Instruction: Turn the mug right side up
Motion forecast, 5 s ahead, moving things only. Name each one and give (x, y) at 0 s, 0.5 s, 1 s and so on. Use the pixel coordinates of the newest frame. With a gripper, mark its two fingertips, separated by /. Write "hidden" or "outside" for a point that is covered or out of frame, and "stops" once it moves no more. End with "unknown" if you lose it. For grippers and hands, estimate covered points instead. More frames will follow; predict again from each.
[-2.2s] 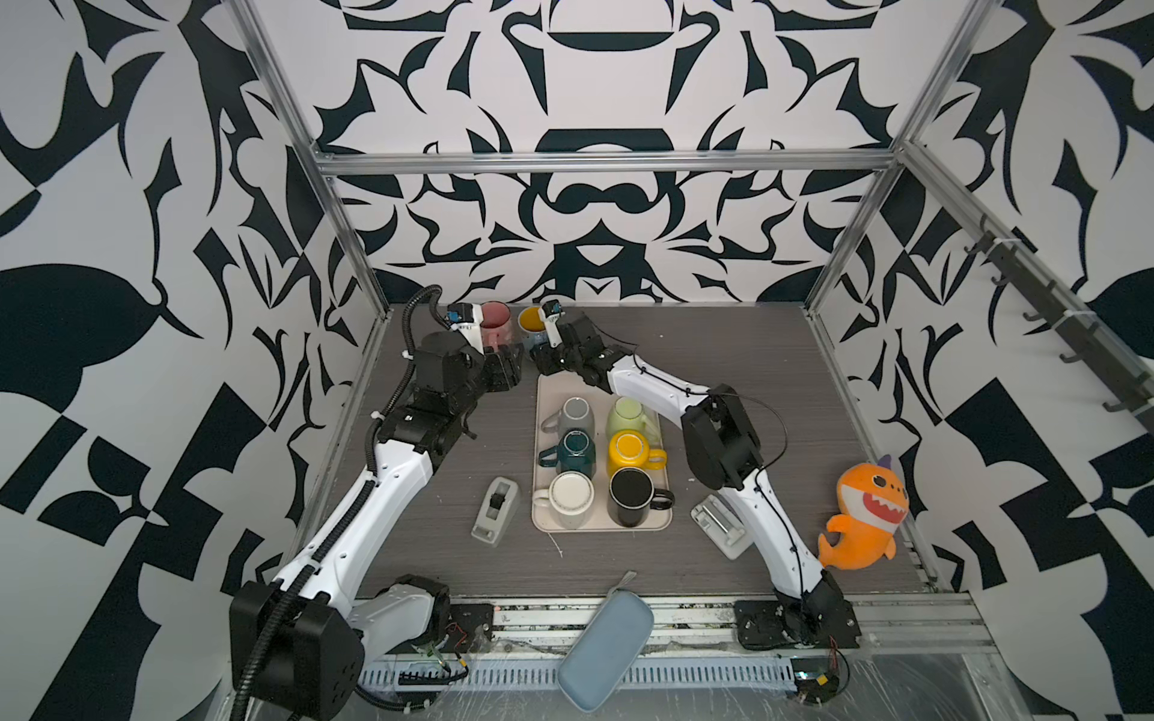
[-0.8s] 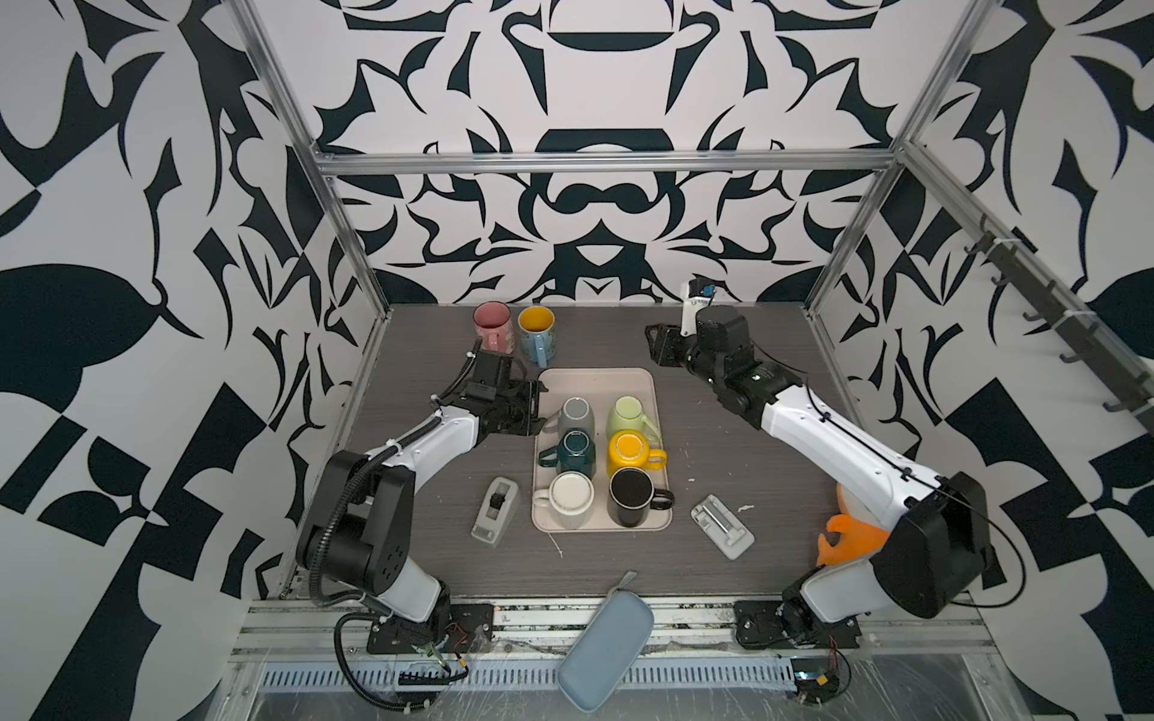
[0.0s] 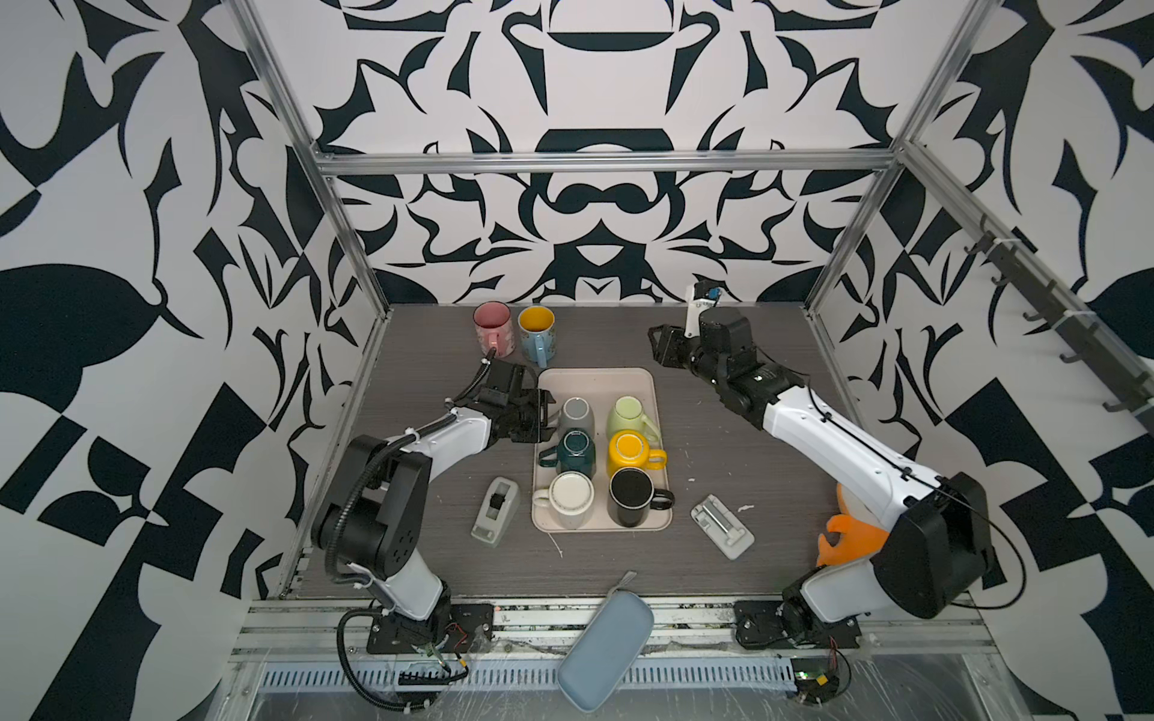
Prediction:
grey mug: (573, 416) (573, 416) (572, 416) (569, 416) (567, 415) (568, 413) (564, 401) (574, 365) (590, 337) stops
robot's left gripper: (554, 427)/(554, 401) (554, 425)/(554, 404) (550, 422)/(549, 399) (548, 414)/(547, 394) (550, 406)/(549, 391) (556, 397)/(556, 393) (558, 380)/(558, 376) (565, 328)/(566, 326) (607, 332)/(610, 333) (613, 344)/(616, 347) (617, 352)/(619, 355)
robot's right gripper: (649, 333)/(669, 336) (651, 333)/(670, 336) (651, 336)/(671, 339) (651, 336)/(671, 339) (651, 336)/(671, 339) (652, 336)/(671, 339) (652, 336)/(670, 339) (652, 335)/(666, 336) (638, 317)/(652, 317) (626, 311)/(641, 307) (621, 335)/(635, 328)

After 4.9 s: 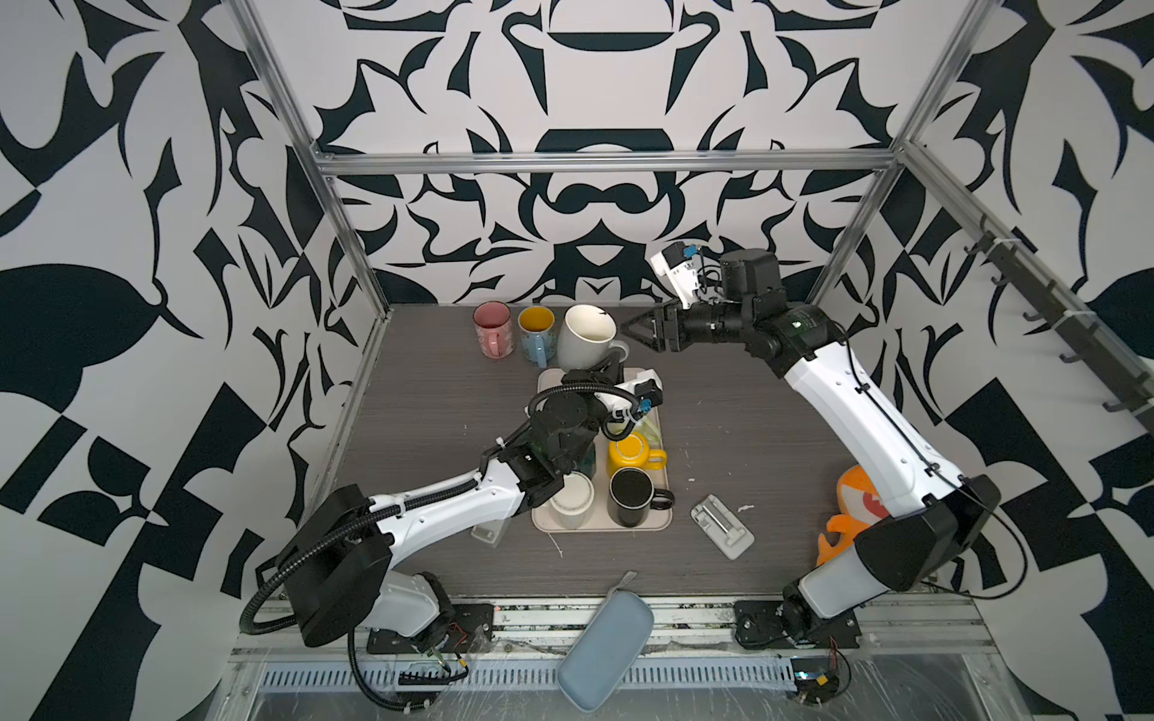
grey mug: (588, 337) (590, 337) (594, 335) (602, 325) (612, 316) (601, 316) (588, 321) (584, 324) (581, 330) stops
robot's left gripper: (617, 352)/(619, 354) (619, 355)/(621, 358) (619, 356)/(621, 359) (611, 348)/(626, 372) (551, 321)/(584, 341) (511, 332)/(542, 332) (511, 340)/(537, 333) (511, 346)/(535, 337) stops
robot's right gripper: (621, 331)/(636, 324) (608, 363)/(619, 355) (617, 359)/(618, 359) (621, 350)/(623, 349) (627, 332)/(629, 331) (603, 331)/(605, 331) (594, 337)/(595, 336) (588, 341)/(589, 341) stops

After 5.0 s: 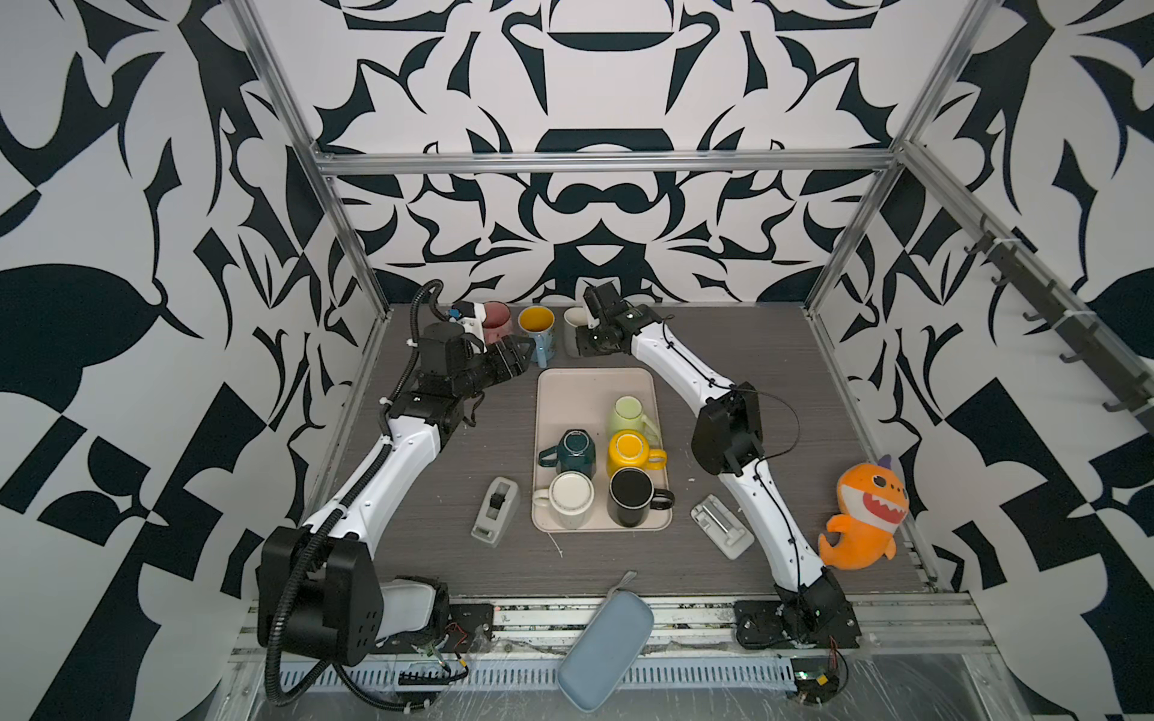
robot's left gripper: (508, 350)/(532, 341) (508, 353)/(532, 343) (506, 354)/(531, 344) (505, 354)/(530, 345) (499, 351)/(524, 342) (477, 352)/(506, 342) (476, 353)/(506, 343) stops
robot's right gripper: (581, 346)/(584, 346) (577, 342)/(583, 341) (574, 345)/(583, 344) (572, 347)/(588, 345) (584, 332)/(604, 330) (655, 371)/(680, 378) (655, 409)/(672, 430) (657, 393)/(664, 421) (650, 399)/(654, 429) (644, 402)/(647, 435) (656, 391)/(658, 419)

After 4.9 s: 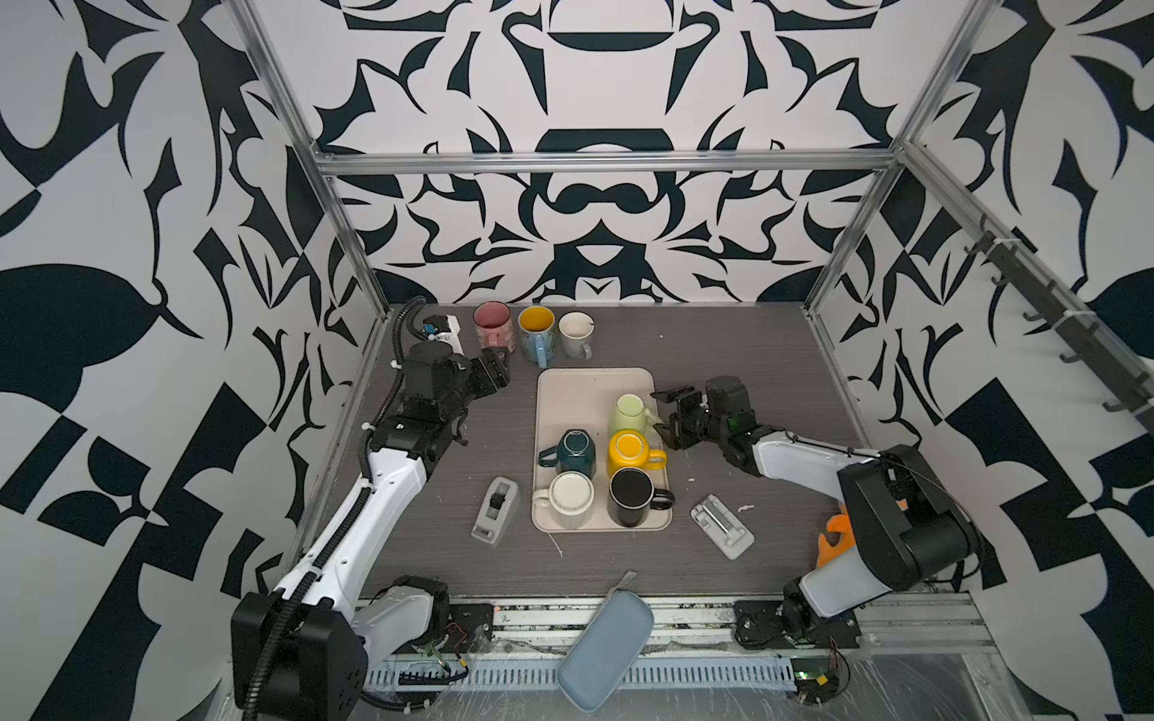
light green mug: (631, 416) (629, 415) (629, 415) (629, 415) (626, 413) (623, 412) (622, 411) (622, 411) (636, 403) (664, 373) (661, 362)
robot's left gripper: (473, 361)/(505, 349) (473, 363)/(505, 351) (474, 364)/(506, 353) (475, 365)/(507, 353) (474, 366)/(507, 354) (474, 366)/(507, 354) (472, 367)/(506, 356) (471, 368)/(505, 357) (471, 368)/(505, 356) (473, 352)/(507, 341) (496, 325)/(528, 318)
robot's right gripper: (653, 397)/(654, 426) (657, 385)/(657, 410) (662, 388)/(664, 415) (647, 403)/(649, 429) (640, 402)/(641, 420) (639, 395)/(639, 412) (637, 392)/(637, 406) (633, 390)/(633, 391) (634, 380)/(634, 380) (657, 340)/(657, 340) (646, 353)/(647, 353)

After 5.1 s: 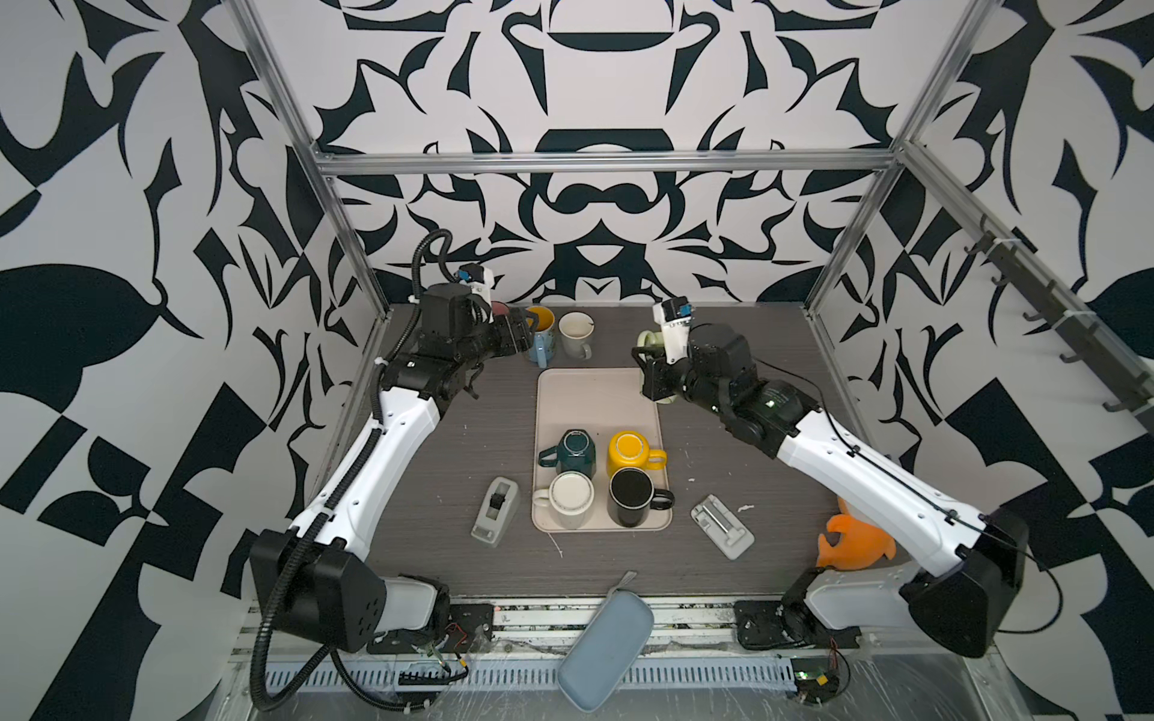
light green mug: (658, 360) (655, 363) (635, 359) (626, 354) (627, 350) (626, 348) (624, 345) (617, 337) (604, 307) (625, 293) (621, 311)
robot's left gripper: (505, 323)/(538, 317) (528, 304)/(559, 305) (553, 319)/(579, 329) (575, 347)/(597, 359) (582, 353)/(601, 366) (590, 356)/(603, 366) (596, 361)/(599, 364) (593, 358)/(597, 360) (586, 320)/(591, 321) (610, 312)/(616, 313) (607, 321)/(613, 323)
robot's right gripper: (637, 358)/(637, 358) (607, 382)/(607, 382) (602, 386)/(603, 386) (596, 374)/(597, 374) (596, 369)/(596, 369) (594, 369)/(594, 369) (594, 369)/(594, 368) (594, 376)/(610, 359) (662, 359)/(698, 343) (672, 369)/(699, 370) (683, 374)/(698, 387)

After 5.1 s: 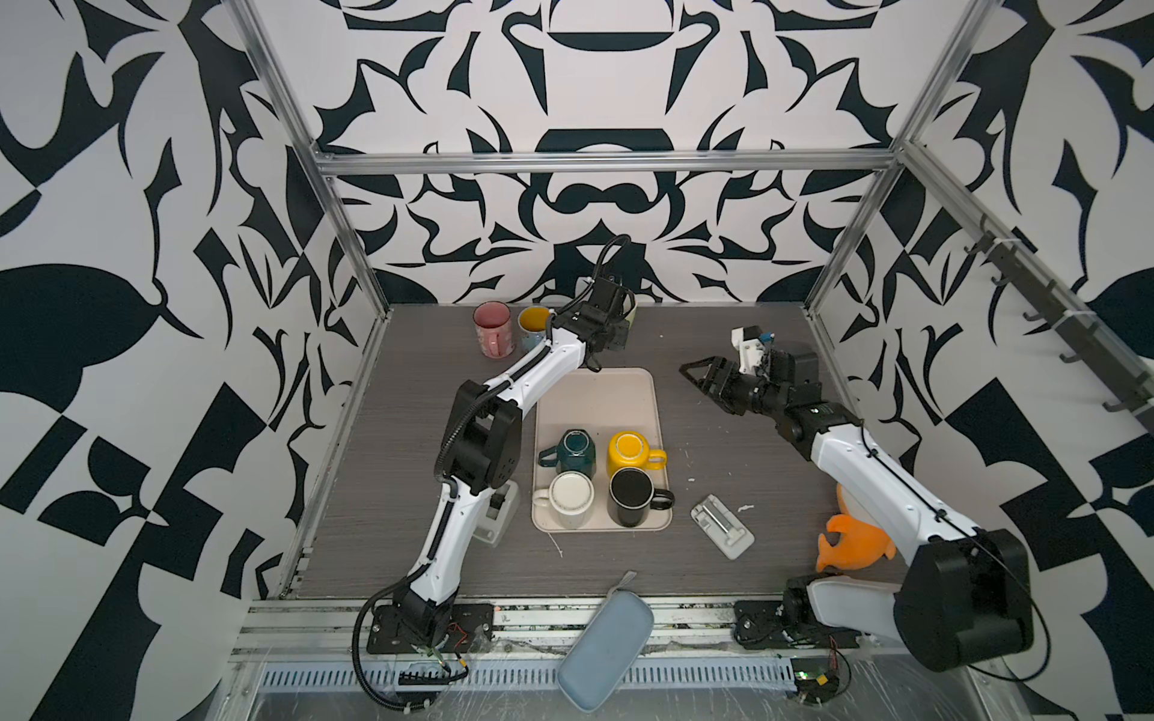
robot's left gripper: (607, 325)/(613, 326) (609, 327)/(615, 328) (608, 339)/(613, 340) (607, 344)/(614, 345) (600, 346)/(621, 349) (593, 312)/(620, 314) (540, 399)/(562, 381) (535, 444)/(542, 418) (545, 453)/(548, 427) (548, 458)/(550, 432) (556, 460)/(558, 437)
robot's right gripper: (682, 373)/(697, 385) (682, 376)/(696, 389) (682, 377)/(696, 390) (683, 378)/(696, 391) (683, 378)/(697, 391) (680, 378)/(693, 392) (657, 392)/(671, 404) stops

